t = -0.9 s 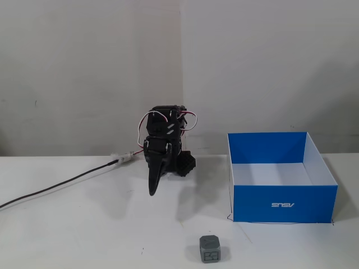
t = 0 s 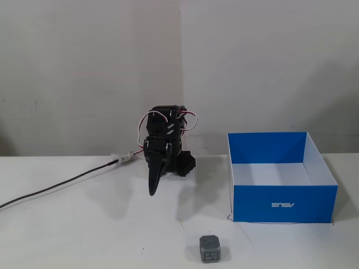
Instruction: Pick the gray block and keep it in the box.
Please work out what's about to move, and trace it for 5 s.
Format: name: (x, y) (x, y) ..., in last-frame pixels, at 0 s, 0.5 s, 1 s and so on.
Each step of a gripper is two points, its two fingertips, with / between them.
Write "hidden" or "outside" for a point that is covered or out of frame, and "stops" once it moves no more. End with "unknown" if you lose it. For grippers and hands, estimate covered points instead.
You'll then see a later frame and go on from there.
gray block: (210, 249) (210, 249) (210, 249) (210, 249) (210, 249) (210, 249) (211, 247) (211, 196) hidden hidden hidden
gripper: (152, 195)/(152, 195) (156, 194)/(156, 194) (178, 164)/(178, 164) (197, 210)/(202, 212) (212, 230)/(222, 243) (205, 242)/(210, 265) (208, 250)/(211, 260) (207, 215)/(209, 220) (247, 124)/(253, 116) (257, 118)/(270, 99) (213, 128)/(213, 128)

